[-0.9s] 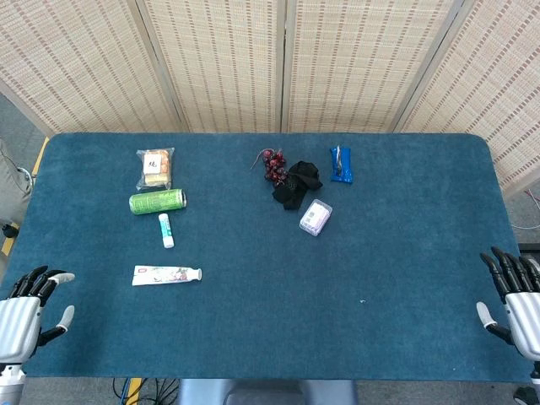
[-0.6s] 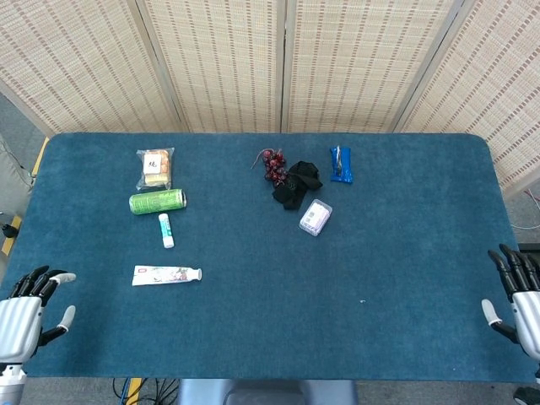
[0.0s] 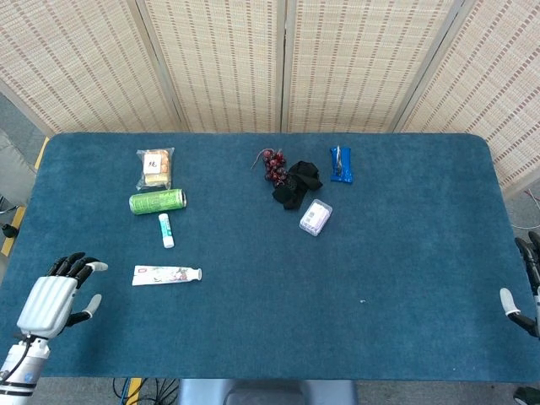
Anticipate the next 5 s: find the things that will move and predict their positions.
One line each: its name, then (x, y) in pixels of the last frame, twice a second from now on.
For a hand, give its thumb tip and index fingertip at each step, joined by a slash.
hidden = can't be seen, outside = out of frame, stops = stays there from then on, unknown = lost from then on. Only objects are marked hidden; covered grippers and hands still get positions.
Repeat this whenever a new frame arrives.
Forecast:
white toothpaste tube: (166, 275) (166, 275) (166, 275) (166, 277) (165, 280) (165, 280) (164, 280) (164, 283) (162, 280) (167, 270) (188, 261)
left robot hand: (100, 296)/(106, 267) (146, 286)/(159, 258) (163, 288)/(176, 257) (169, 293)/(181, 265) (171, 297)/(183, 271) (168, 293)/(178, 271) (168, 291)/(176, 272) (169, 290)/(174, 275) (168, 286)/(172, 272) (173, 276)/(177, 261) (194, 267)/(198, 251)
right robot hand: (504, 289)/(516, 239) (510, 289)/(523, 238) (515, 291)/(531, 240) (517, 293)/(534, 243) (518, 295)/(537, 246) (517, 297)/(535, 247) (516, 297)/(533, 247) (515, 298)/(530, 247) (508, 296)/(520, 245) (450, 287)/(446, 239) (369, 282)/(347, 245)

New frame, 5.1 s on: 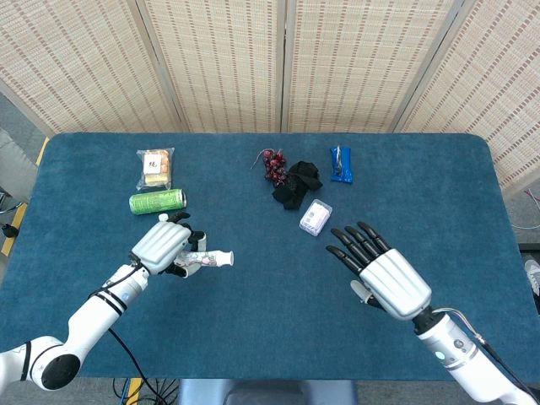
white toothpaste tube: (193, 259) (214, 259) (224, 260) (222, 260) (221, 262) (219, 263) (217, 265) (212, 266) (205, 268) (205, 267) (208, 264)
left robot hand: (199, 266)/(202, 250) (220, 265)/(224, 249) (230, 266)/(234, 250) (230, 266)/(234, 250) (229, 265)/(232, 251) (228, 265)/(230, 252) (229, 268)/(230, 255) (223, 269)/(225, 256) (213, 270)/(217, 258) (197, 267)/(206, 247) (181, 262)/(195, 231)
right robot hand: (353, 282)/(327, 247) (312, 283)/(284, 251) (289, 284)/(262, 254) (286, 286)/(257, 257) (288, 282)/(260, 253) (292, 277)/(266, 247) (292, 275)/(268, 245) (311, 269)/(286, 238) (366, 261)/(347, 224) (406, 263)/(391, 223) (428, 263)/(417, 222)

